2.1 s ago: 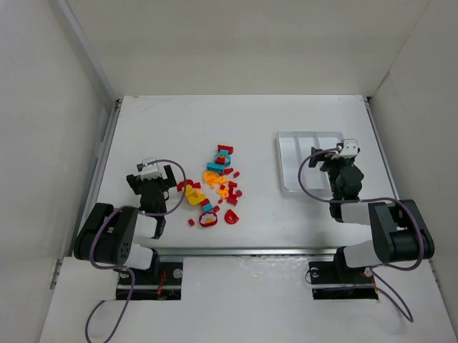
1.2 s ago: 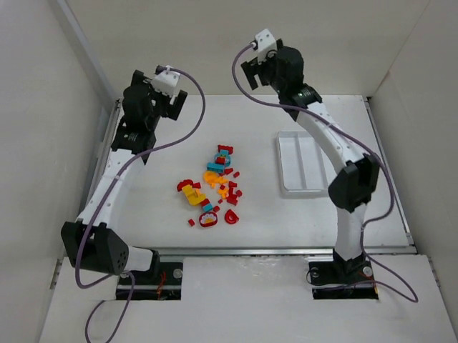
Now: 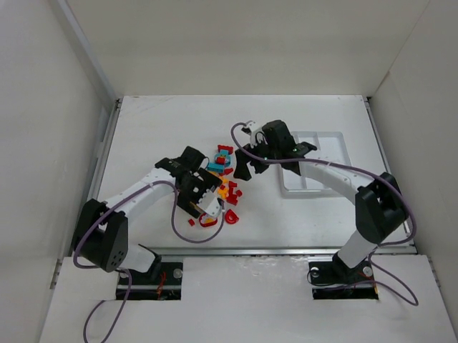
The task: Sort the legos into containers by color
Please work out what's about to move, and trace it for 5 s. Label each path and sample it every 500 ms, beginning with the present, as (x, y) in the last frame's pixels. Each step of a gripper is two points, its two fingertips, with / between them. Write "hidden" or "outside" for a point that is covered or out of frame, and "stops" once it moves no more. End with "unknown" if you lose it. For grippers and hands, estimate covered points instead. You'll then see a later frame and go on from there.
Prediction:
teal square brick: hidden hidden hidden hidden (245, 156) (250, 157) (250, 156) (250, 156) (249, 154) (258, 152) (267, 149)
red square brick: hidden hidden hidden hidden (243, 157) (243, 157) (243, 156) (243, 156) (243, 156) (252, 153) (262, 151)
yellow and red brick assembly: hidden hidden hidden hidden (223, 159) (230, 162) (230, 162) (230, 162) (230, 162) (223, 167) (217, 172)
robot's left gripper: (209, 183)/(193, 204) (203, 193)/(185, 211) (199, 194)/(189, 205) (216, 160)/(212, 175) (237, 158)/(238, 172) (241, 162)/(241, 175) (241, 161)/(241, 175) (241, 161)/(241, 175) (240, 161)/(241, 174) (234, 170)/(238, 181) (217, 172)/(221, 184)
robot's right gripper: (234, 175)/(249, 164) (238, 177)/(253, 166) (238, 177)/(254, 166) (255, 150)/(273, 139) (254, 153)/(266, 138) (248, 168)/(255, 150) (247, 167)/(252, 154) (246, 165)/(252, 151) (247, 161)/(251, 153) (264, 148)/(270, 141) (270, 153)/(276, 148)

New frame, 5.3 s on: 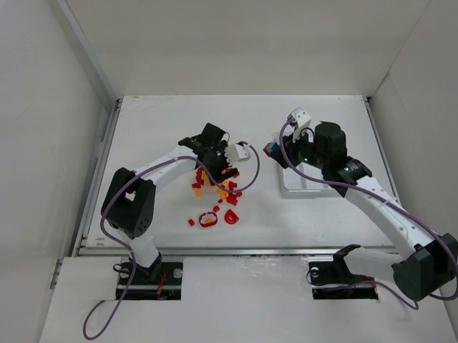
teal square brick: (273, 148) (275, 138) (268, 118) (258, 124) (255, 128) (253, 130) (277, 121) hidden (291, 156) stops
red square brick: (268, 149) (269, 139) (260, 119) (250, 126) (247, 131) (245, 134) (241, 137) hidden hidden (240, 146) (250, 147)
yellow and red brick assembly: (213, 175) (215, 187) stops
robot's left gripper: (217, 164)/(223, 182) (218, 123)/(230, 150) (233, 109)/(249, 139) (247, 119)/(253, 134) (249, 127)/(253, 139) (248, 129)/(252, 138) (240, 132)/(244, 141) (234, 138)/(239, 146) (231, 142)/(236, 149) (240, 145)/(243, 153) (251, 143)/(253, 153)
robot's right gripper: (270, 153)/(276, 148) (271, 144)/(278, 139) (263, 123)/(269, 120) (248, 131)/(254, 129) (249, 134)/(254, 132) (248, 135)/(254, 133) (272, 127)/(278, 126) (300, 128)/(308, 129) (286, 154)/(301, 155) (272, 137)/(284, 130) (257, 152)/(257, 140)

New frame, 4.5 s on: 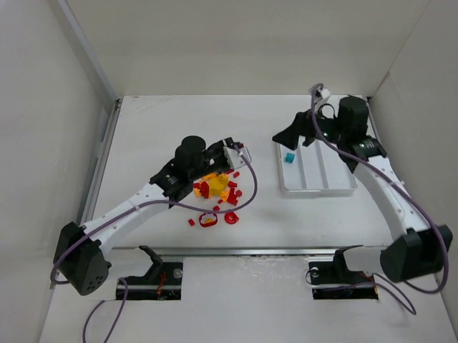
red square brick: (240, 146) (250, 147) (251, 147) (249, 145) hidden (311, 159) (310, 163) stops
robot's left gripper: (240, 145)/(243, 153) (251, 143)/(253, 153) (253, 145)/(255, 155) (251, 141)/(254, 155) (231, 142)/(242, 171) (216, 153)/(232, 178) (200, 158)/(222, 176) (181, 168)/(205, 173) (177, 172)/(201, 175) stops
robot's right gripper: (272, 137)/(284, 130) (257, 153)/(257, 140) (247, 151)/(248, 142) (244, 150)/(245, 145) (292, 134)/(300, 135) (308, 155)/(317, 156) (296, 152)/(313, 152) (235, 186)/(241, 182) (232, 193)/(237, 190) (236, 192)/(240, 190) (236, 192)/(242, 189)

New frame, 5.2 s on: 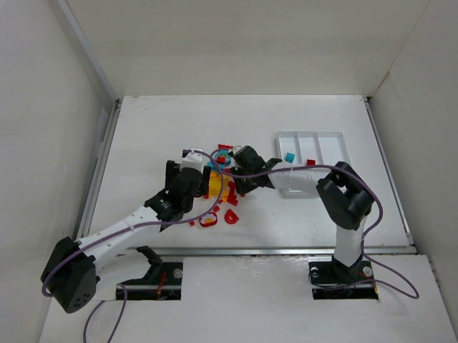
small red brick: (242, 194) hidden hidden hidden (316, 184) hidden hidden hidden (316, 184) stops
red arch piece: (231, 217) (231, 217) (231, 217) (231, 217) (231, 217) (233, 218) (236, 219) (240, 221) (261, 207) (310, 167) (307, 149)
robot's left gripper: (177, 173)/(200, 177) (178, 171)/(200, 175) (179, 172)/(202, 176) (181, 175)/(205, 179) (181, 174)/(206, 178) (175, 176)/(201, 179) (170, 176)/(197, 176) (171, 176)/(197, 177) (171, 176)/(197, 178) (171, 177)/(197, 179) (162, 175)/(187, 175)
robot's right gripper: (238, 191)/(241, 189) (240, 194)/(245, 191) (248, 191)/(251, 190) (316, 169)/(319, 170) (307, 174)/(323, 177) (240, 214)/(252, 207) (223, 220)/(234, 212) (228, 216)/(230, 214) (242, 208)/(245, 207) (311, 161)/(314, 162) (302, 139)/(316, 141)

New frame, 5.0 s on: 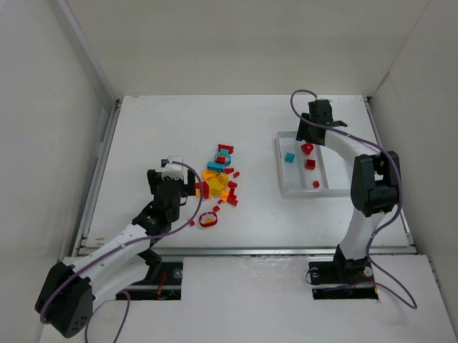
small red brick: (236, 174) hidden hidden hidden hidden hidden (309, 157) stops
robot's left gripper: (162, 175)/(188, 175) (170, 166)/(195, 171) (168, 170)/(194, 177) (164, 168)/(190, 174) (163, 168)/(189, 174) (163, 168)/(189, 174) (162, 167)/(188, 173) stops
robot's right gripper: (301, 138)/(317, 141) (264, 142)/(284, 137) (234, 181)/(249, 174) (234, 177)/(243, 173) (234, 176)/(238, 174) (272, 149)/(277, 149) (307, 151)/(315, 153) (277, 150)/(291, 147) (233, 194)/(238, 187) (231, 207)/(236, 200) (233, 203)/(235, 201)

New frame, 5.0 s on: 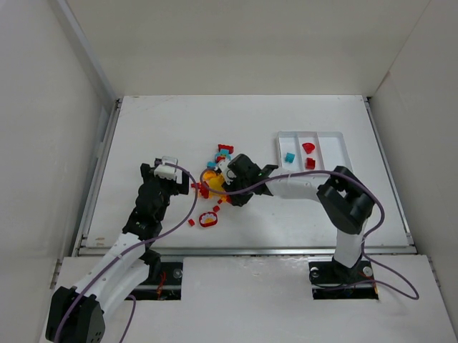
small red brick: (230, 199) (230, 199) (230, 199) (230, 199) (230, 199) (230, 199) hidden hidden hidden hidden (319, 175)
robot's left gripper: (158, 166)/(185, 171) (159, 166)/(186, 172) (159, 167)/(186, 172) (161, 166)/(187, 172) (161, 167)/(188, 173) (160, 169)/(186, 175) (156, 168)/(182, 173) (156, 168)/(182, 173) (154, 167)/(180, 173) (157, 167)/(183, 173) (178, 172)/(198, 187)
robot's right gripper: (233, 204)/(235, 201) (261, 174)/(264, 173) (310, 163)/(313, 164) (304, 157)/(321, 160) (241, 194)/(248, 189) (232, 207)/(236, 203) (222, 200)/(227, 195) (226, 201)/(230, 197) (236, 192)/(238, 191) (312, 158)/(314, 159) (303, 163)/(323, 165)

